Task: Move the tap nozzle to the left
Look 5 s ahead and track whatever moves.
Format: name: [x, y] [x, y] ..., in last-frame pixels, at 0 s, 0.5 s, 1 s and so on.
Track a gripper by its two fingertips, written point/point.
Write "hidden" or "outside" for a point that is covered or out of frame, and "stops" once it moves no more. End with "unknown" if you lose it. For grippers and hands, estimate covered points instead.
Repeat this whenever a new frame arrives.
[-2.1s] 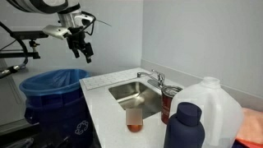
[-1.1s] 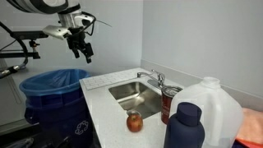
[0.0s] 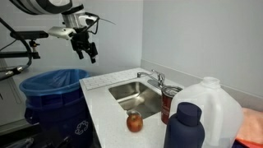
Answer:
gripper: [94, 63]/[83, 59] [115, 60]/[104, 59] [135, 61]/[122, 64] [146, 68]/[134, 71] [147, 76]/[136, 77] [144, 77]/[134, 77] [145, 77]/[135, 77] [144, 78]/[133, 78] [142, 78]/[131, 77] [138, 74]/[127, 73] [140, 71]/[129, 72]

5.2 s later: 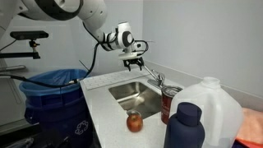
gripper: [141, 70]/[130, 71] [143, 68]/[134, 70] [145, 67]/[136, 69] [144, 66]/[134, 68] [141, 65]/[132, 67] [140, 63]/[131, 64] [133, 54]/[123, 57] [128, 51]/[118, 54] stops

